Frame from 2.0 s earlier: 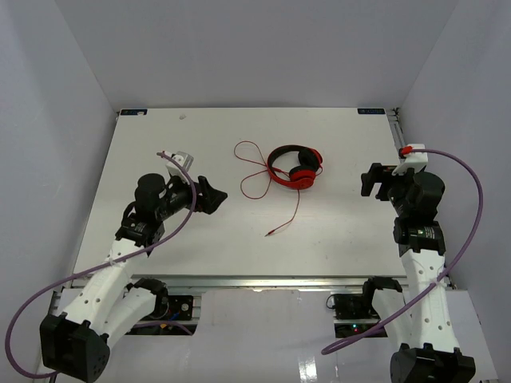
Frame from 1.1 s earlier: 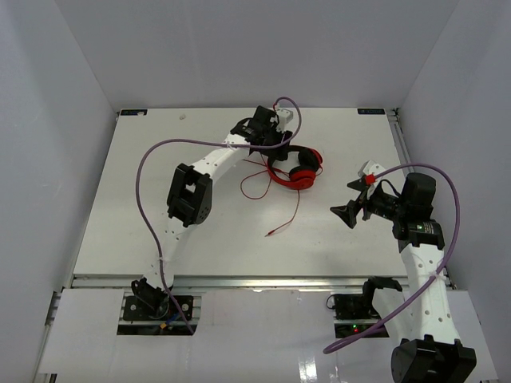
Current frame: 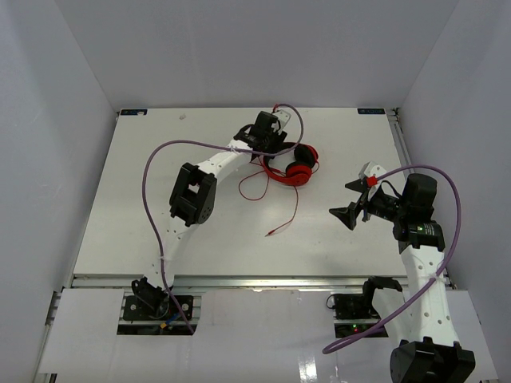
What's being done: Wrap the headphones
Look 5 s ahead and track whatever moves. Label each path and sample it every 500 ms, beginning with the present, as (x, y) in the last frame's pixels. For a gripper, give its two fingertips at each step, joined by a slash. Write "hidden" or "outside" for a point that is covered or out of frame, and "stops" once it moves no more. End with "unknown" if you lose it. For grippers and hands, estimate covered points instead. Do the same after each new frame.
red and black wired headphones: (291, 164) (292, 166) (289, 171) (248, 153) (230, 145) (229, 123) (215, 53) (189, 18) (167, 21) (226, 82) (277, 175)
robot's left gripper: (260, 143)/(273, 151) (273, 155)/(278, 158) (265, 156)/(266, 156) (200, 134)/(201, 134) (191, 143)/(192, 143) (190, 120)/(191, 119) (178, 56)/(179, 56) (136, 19)/(137, 18) (104, 22)/(105, 21) (206, 88)/(207, 88) (256, 156)/(257, 156)
robot's right gripper: (329, 208)/(344, 185) (329, 209)/(344, 185) (330, 207)/(346, 185) (321, 187)/(331, 166) (269, 165)/(273, 139) (244, 187)/(242, 173) (245, 214)/(239, 199) (252, 236)/(246, 218) (253, 247)/(253, 246) (284, 153)/(284, 153) (303, 118)/(303, 118)

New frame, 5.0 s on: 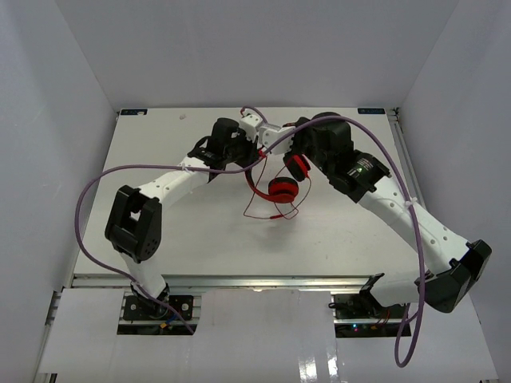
red and black wired headphones: (277, 175) (268, 170) (269, 182) (270, 191) (264, 192) (262, 202) (263, 157) (268, 141) (264, 159) (266, 146) (276, 111)
robot's left gripper: (257, 156)/(258, 156) (246, 147)/(246, 148) (248, 155)/(249, 156) (252, 161)/(253, 161) (245, 160)/(246, 161) (243, 172)/(243, 173) (237, 124)/(238, 125) (239, 116)/(240, 117) (236, 137)/(237, 138) (237, 128)/(238, 129) (243, 96)/(244, 96)
robot's right gripper: (300, 119)/(300, 119) (313, 94)/(313, 93) (306, 100)/(306, 100) (323, 90)/(323, 89) (317, 100)/(317, 100) (325, 92)/(326, 91) (301, 146)/(301, 146) (320, 132)/(321, 132) (343, 129)/(343, 129) (335, 139)/(335, 138) (278, 165)/(278, 163)

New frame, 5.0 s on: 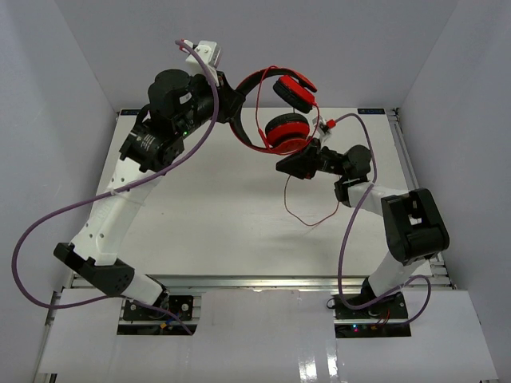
red and black wired headphones: (276, 111) (273, 89) (236, 53) (211, 43) (205, 53) (218, 106) (237, 133) (243, 157) (248, 163) (250, 155) (255, 149)
robot's left gripper: (243, 96)/(244, 96) (236, 78)/(237, 78) (201, 51)/(202, 51) (170, 45)/(172, 45) (166, 56)/(167, 56) (191, 114)/(192, 114) (217, 133)/(218, 133) (221, 144)/(221, 145) (229, 144)/(230, 145) (232, 138)/(233, 138) (242, 136)/(242, 136)
robot's right gripper: (276, 166)/(276, 163) (267, 185)/(266, 177) (267, 216)/(264, 196) (270, 250)/(264, 232) (271, 206)/(271, 205) (257, 133)/(257, 132) (268, 111)/(269, 110) (290, 93)/(290, 92) (296, 105)/(297, 105) (290, 131)/(291, 131) (286, 135)/(286, 135)

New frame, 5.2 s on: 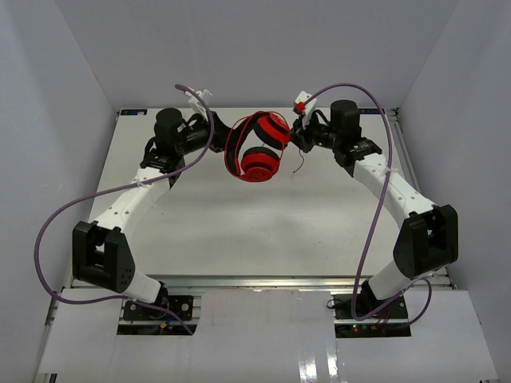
red and black wired headphones: (258, 147) (257, 150) (259, 154) (259, 146) (259, 146) (261, 158) (263, 172) (262, 171) (257, 162) (251, 154) (253, 150)
robot's left gripper: (244, 135)/(245, 135) (241, 136)/(242, 136) (237, 144)/(238, 144) (233, 128)/(234, 129) (232, 128)/(233, 128) (241, 151)/(242, 152) (249, 148)/(250, 149) (245, 148)/(246, 148) (238, 138)/(239, 138) (236, 136)/(237, 137) (235, 133)/(235, 134)
robot's right gripper: (284, 135)/(285, 135) (292, 116)/(292, 115) (290, 98)/(290, 98) (280, 119)/(280, 118) (280, 128)/(280, 127) (299, 98)/(300, 97) (304, 108)/(305, 107) (320, 97)/(321, 96) (318, 122)/(318, 121) (333, 112)/(333, 111) (315, 121)/(315, 121)

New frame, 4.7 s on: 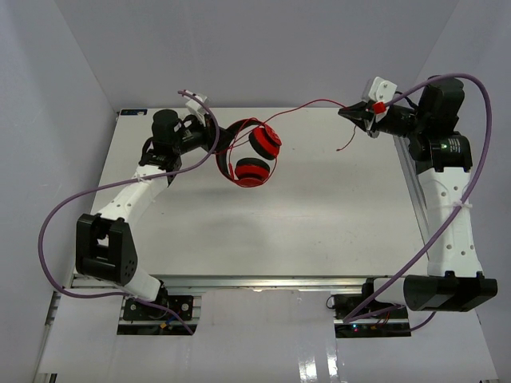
red and black wired headphones: (250, 153) (256, 148) (256, 153) (259, 162) (257, 167) (260, 154) (264, 135) (273, 105) (268, 84) (256, 69) (252, 114)
robot's left gripper: (234, 135)/(235, 135) (238, 132)/(239, 133) (238, 133)/(238, 134) (242, 142)/(243, 143) (241, 146)/(242, 146) (242, 134)/(242, 135) (243, 113)/(244, 114) (251, 93)/(252, 93) (240, 79)/(241, 79) (221, 66)/(222, 66) (221, 110)/(222, 110)
robot's right gripper: (338, 111)/(338, 110) (282, 141)/(282, 141) (276, 145)/(276, 144) (286, 120)/(286, 119) (300, 101)/(301, 100) (304, 118)/(304, 117) (288, 144)/(288, 144) (267, 159)/(266, 157) (242, 175)/(242, 174) (249, 184)/(249, 184) (261, 170)/(261, 169)

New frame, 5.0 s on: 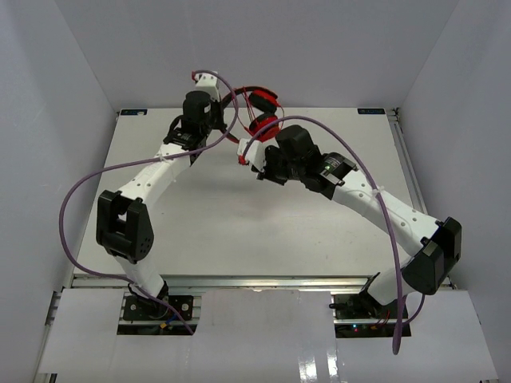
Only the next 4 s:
red and black wired headphones: (252, 117) (263, 177) (269, 185) (262, 190) (258, 188) stops
robot's left gripper: (221, 110)/(222, 110) (237, 163)/(237, 164) (253, 171)/(254, 171) (242, 178)/(243, 178) (236, 174)/(238, 175) (232, 171)/(243, 175) (223, 164)/(238, 168) (203, 154)/(224, 156) (189, 158)/(211, 166)
robot's right gripper: (261, 170)/(261, 169) (296, 159)/(296, 159) (279, 157)/(279, 156) (272, 171)/(273, 170) (271, 170)/(273, 160) (269, 173)/(273, 156) (270, 172)/(275, 155) (270, 168)/(280, 145) (320, 165)/(345, 153)

